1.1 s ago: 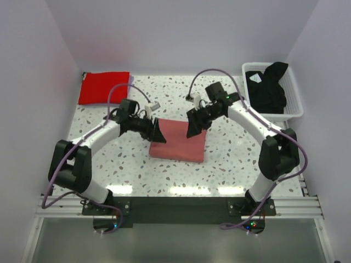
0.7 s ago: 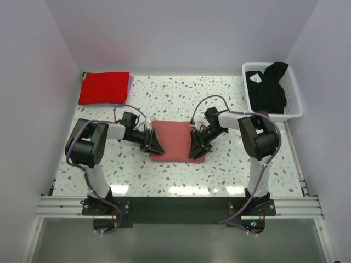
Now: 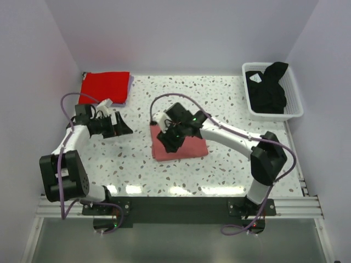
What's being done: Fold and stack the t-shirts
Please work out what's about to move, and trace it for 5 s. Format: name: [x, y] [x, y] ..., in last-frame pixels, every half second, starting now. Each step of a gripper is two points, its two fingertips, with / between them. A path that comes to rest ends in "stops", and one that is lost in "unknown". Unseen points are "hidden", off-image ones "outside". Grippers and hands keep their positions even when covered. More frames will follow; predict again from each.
folded pink t-shirt: [179, 140] [178, 139] [180, 136] [178, 136] [176, 136] [168, 127] [153, 107] [138, 86] [134, 82] [132, 77] [130, 72]
robot's left gripper: [121, 134]/[133, 132] [117, 144]/[130, 139] [133, 144]/[144, 138] [150, 138]/[158, 128] [155, 133]/[160, 126] [156, 121]/[157, 120] [147, 91]/[147, 91] [133, 72]/[133, 72] [130, 68]/[130, 69] [128, 63]/[128, 63] [127, 61]/[128, 61]
robot's right gripper: [168, 151]/[171, 144] [157, 165]/[159, 157] [160, 155]/[160, 155] [156, 145]/[156, 144] [150, 140]/[150, 140] [149, 140]/[153, 133] [172, 122]/[183, 106] [181, 128]/[191, 114] stops

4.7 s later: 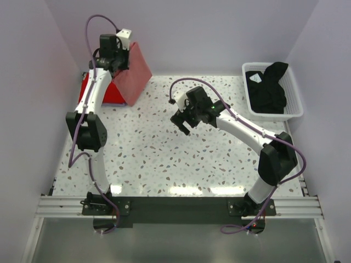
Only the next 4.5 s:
folded pink t-shirt: [131, 75] [130, 71] [126, 70] [121, 71] [115, 74] [112, 75] [107, 83] stops
robot's left gripper: [128, 62]/[128, 63] [126, 59]/[127, 59] [121, 57]/[122, 57] [115, 58]/[115, 58] [106, 61]/[107, 61] [100, 62]/[101, 62] [86, 62]/[101, 68] [80, 59]/[99, 66] [119, 82]/[136, 91] [119, 125]/[135, 133]
robot's right gripper: [181, 130]/[191, 115] [181, 130]/[192, 115] [181, 131]/[192, 117] [180, 130]/[190, 116] [178, 129]/[189, 115] [176, 128]/[187, 114] [175, 127]/[186, 113] [177, 123]/[189, 109] [213, 108]/[229, 102] [220, 140]/[237, 134]

